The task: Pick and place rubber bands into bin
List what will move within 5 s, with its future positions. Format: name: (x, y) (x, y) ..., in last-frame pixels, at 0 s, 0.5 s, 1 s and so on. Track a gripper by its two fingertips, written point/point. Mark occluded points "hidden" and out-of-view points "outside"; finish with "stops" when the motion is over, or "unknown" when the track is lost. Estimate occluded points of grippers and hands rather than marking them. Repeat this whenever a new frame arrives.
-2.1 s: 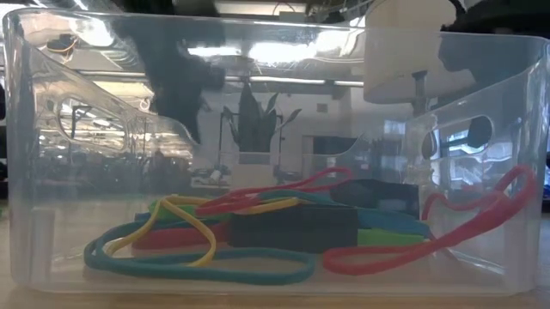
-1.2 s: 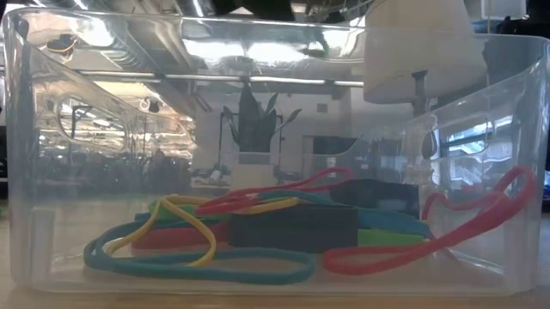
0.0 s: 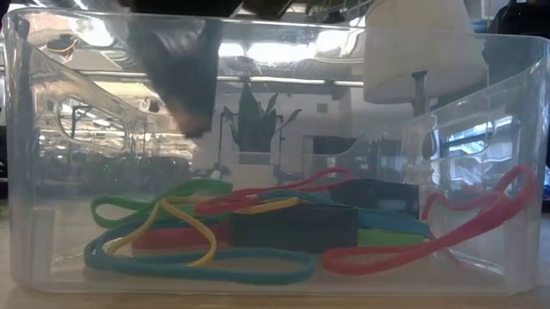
blue rubber band: hidden hidden hidden hidden hidden hidden hidden hidden hidden (337, 94) (332, 141)
robot's left gripper: (200, 140)/(206, 137) (263, 90)/(263, 90) (237, 102)/(237, 102) (188, 92)/(188, 92) (186, 102)/(186, 102) (177, 109)/(177, 109) (158, 90)/(158, 90) (148, 84)/(148, 84) stops
robot's right gripper: outside outside (524, 143)/(524, 144) (489, 126)/(489, 126) outside outside outside outside outside (319, 94)/(319, 94) (313, 104)/(316, 108)

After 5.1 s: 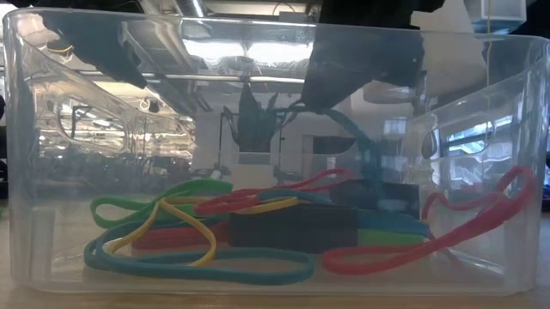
blue rubber band: (331, 148) (337, 199) stops
yellow rubber band: hidden hidden hidden hidden hidden hidden hidden hidden (253, 149) (266, 100) (349, 24)
robot's left gripper: (144, 84)/(144, 84) (144, 84)/(144, 84) (149, 78)/(149, 78) (163, 76)/(163, 76) (219, 104)/(219, 104) (261, 169)/(267, 168) (263, 207)/(268, 208) (256, 194)/(256, 194) (240, 120)/(240, 120) (255, 37)/(255, 37) outside
robot's right gripper: (313, 103)/(316, 109) (315, 103)/(321, 114) (339, 87)/(339, 87) (385, 80)/(385, 80) (443, 107)/(443, 107) (454, 118)/(454, 118) (463, 117)/(463, 117) (461, 119)/(461, 119) (461, 128)/(461, 128) (463, 139)/(463, 139) (471, 151)/(471, 151)

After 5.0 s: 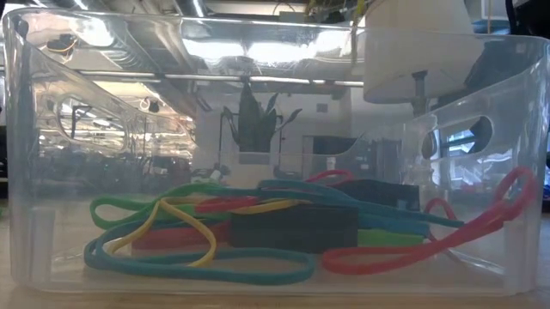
yellow rubber band: (354, 19) (289, 85) (223, 152) (158, 218) (159, 221) stops
robot's left gripper: outside outside (201, 117)/(201, 117) (224, 147)/(233, 141) (236, 99)/(256, 81) (276, 76)/(276, 76) (234, 136)/(234, 136) (197, 116)/(197, 116) (184, 67)/(184, 67) (181, 60)/(181, 60) (176, 55)/(176, 55)
robot's right gripper: (472, 151)/(472, 151) (474, 151)/(474, 151) (474, 150)/(473, 151) (474, 151)/(473, 151) (474, 150)/(473, 151) (470, 144)/(469, 144) (444, 139)/(444, 139) (424, 157)/(424, 157) (446, 190)/(455, 189) (464, 213)/(475, 211) (459, 201)/(459, 201)

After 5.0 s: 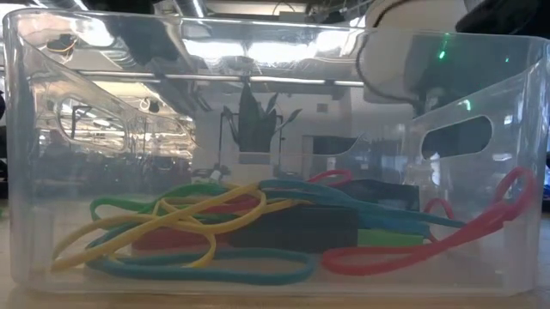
green rubber band: hidden hidden (309, 75) (322, 175) (345, 194) (361, 213) stops
robot's left gripper: (176, 55)/(176, 55) (170, 65)/(170, 65) (164, 61)/(164, 61) (156, 64)/(156, 64) (156, 64)/(156, 64) (157, 62)/(157, 62) (169, 53)/(169, 53) (189, 73)/(189, 73) (190, 107)/(190, 107) (163, 141)/(169, 141) (126, 172)/(139, 174)
robot's right gripper: (459, 201)/(459, 201) (406, 99)/(406, 99) (296, 51)/(296, 51) (336, 174)/(340, 175) (356, 132)/(378, 139) (341, 70)/(341, 71) (409, 65)/(409, 65) (487, 112)/(487, 112) (503, 149)/(503, 149) (489, 151)/(489, 151) (458, 147)/(458, 148)

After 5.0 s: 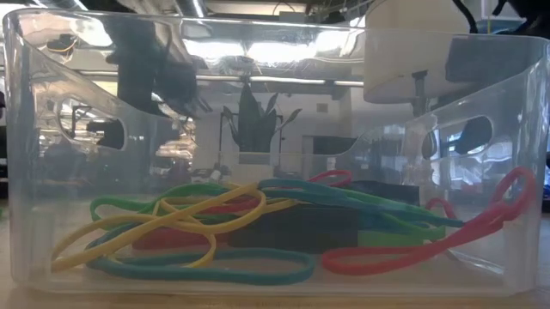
green rubber band: hidden hidden hidden hidden hidden hidden hidden hidden hidden (238, 89) (219, 120)
robot's left gripper: (126, 172)/(139, 174) (107, 198)/(119, 202) (123, 187)/(123, 187) (135, 152)/(135, 152) (119, 160)/(123, 161) (115, 188)/(121, 190) (111, 199)/(111, 199) (130, 172)/(130, 172) (179, 100)/(179, 100) (238, 66)/(239, 65) (222, 113)/(222, 113)
robot's right gripper: (458, 147)/(458, 148) (448, 147)/(448, 148) (448, 147)/(448, 147) (450, 148)/(450, 148) (451, 146)/(451, 146) (447, 144)/(447, 144) (438, 143)/(438, 143) (438, 143)/(438, 143) (441, 145)/(441, 145) (447, 147)/(447, 147) (456, 151)/(456, 151)

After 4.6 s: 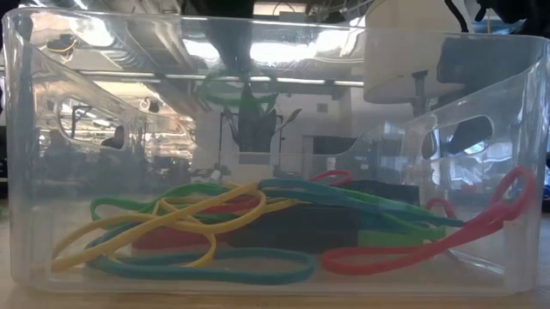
green rubber band: (238, 89) (215, 128) (191, 167) (168, 205) stops
robot's left gripper: (243, 72)/(243, 72) (209, 120)/(209, 120) (201, 135)/(209, 127) (182, 135)/(193, 126) (185, 132)/(186, 130) (223, 7)/(223, 7) (117, 25)/(117, 25) (11, 107)/(11, 107) (0, 148)/outside outside outside
robot's right gripper: (449, 148)/(449, 148) (456, 151)/(456, 151) (456, 151)/(456, 151) (456, 151)/(456, 151) (456, 150)/(456, 151) (447, 142)/(447, 142) (442, 134)/(442, 134) (451, 158)/(451, 158) (445, 163)/(445, 164) stops

